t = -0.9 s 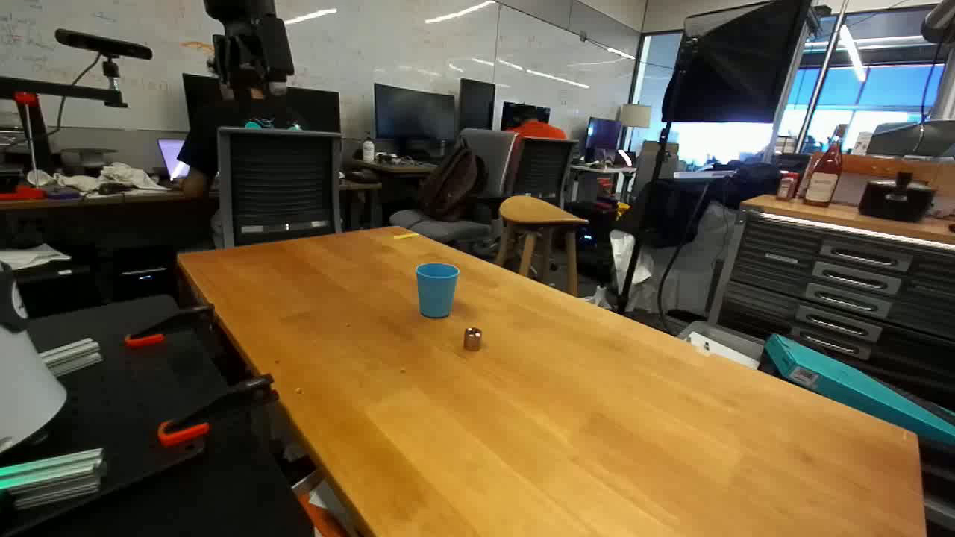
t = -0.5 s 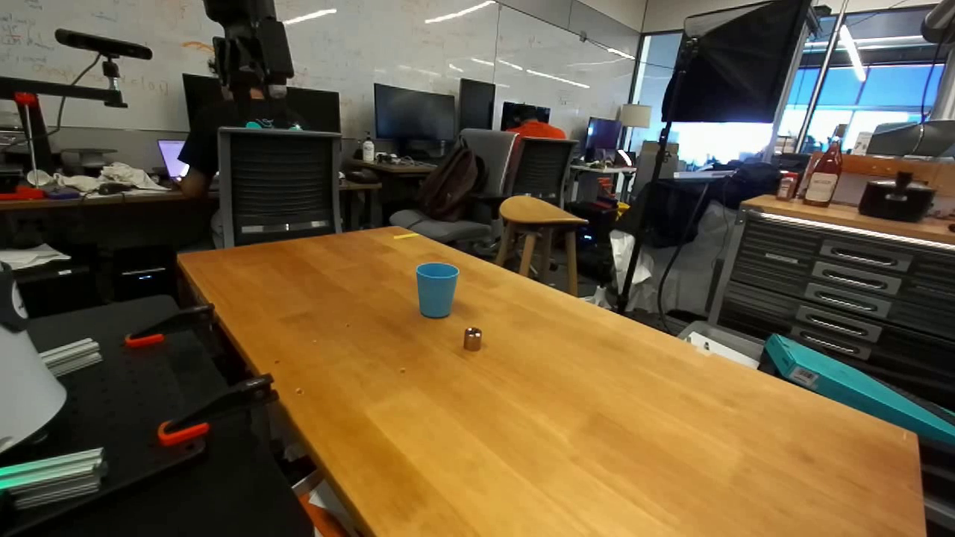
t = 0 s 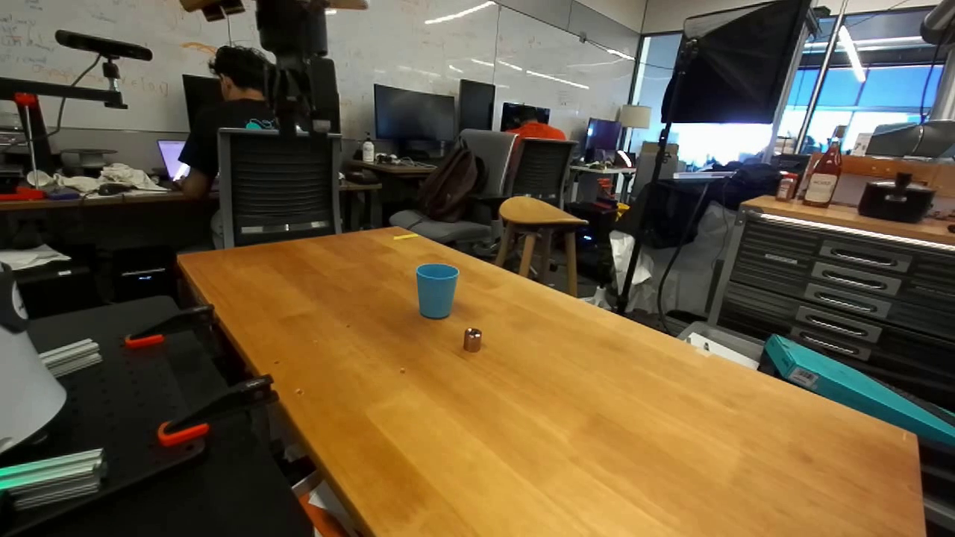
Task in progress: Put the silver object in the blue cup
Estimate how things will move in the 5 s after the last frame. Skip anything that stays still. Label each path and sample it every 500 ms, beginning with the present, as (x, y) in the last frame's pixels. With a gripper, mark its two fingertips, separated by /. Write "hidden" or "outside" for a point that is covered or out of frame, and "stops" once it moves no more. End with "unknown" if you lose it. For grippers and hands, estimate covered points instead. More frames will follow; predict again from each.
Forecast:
small silver metal cylinder: (473, 339) (473, 339) (473, 339) (473, 339) (473, 339) (473, 339) (473, 339) (473, 339) (474, 329) (475, 287) (461, 250)
gripper: (319, 151)/(290, 147) (419, 229)/(387, 215) (435, 258)/(403, 241) (438, 297)/(410, 281) (451, 325)/(426, 307) (461, 346)/(438, 326) (479, 352)/(457, 333) (480, 355)/(467, 343) (476, 351)/(469, 345) (485, 298)/(478, 292) (462, 259)/(456, 254)

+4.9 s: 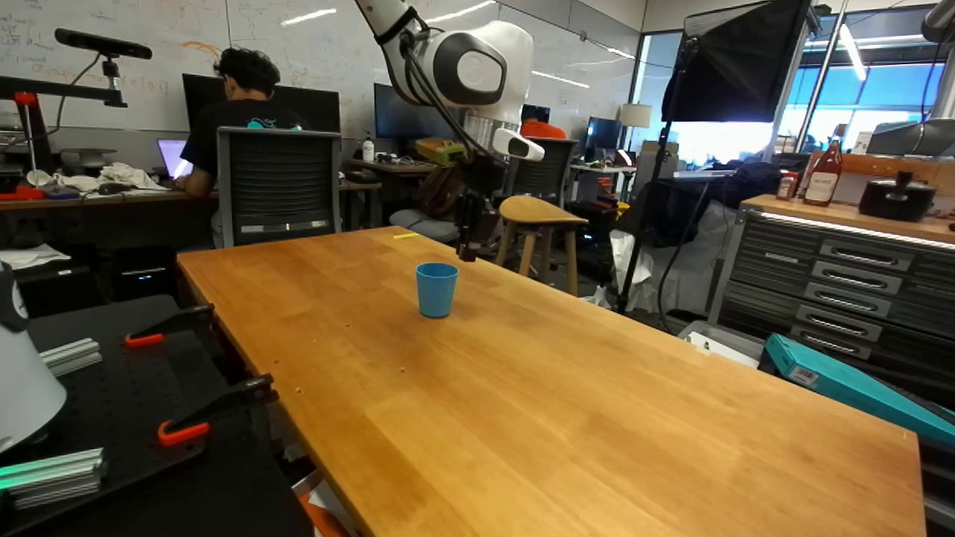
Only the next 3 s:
small silver metal cylinder: (466, 251) (430, 243) (421, 252) (431, 261) hidden hidden hidden
gripper: (469, 262)/(463, 257) (430, 250)/(424, 244) (422, 263)/(417, 257) (433, 268)/(427, 261) (443, 266)/(429, 250) (447, 261)/(430, 245) (490, 237)/(463, 226)

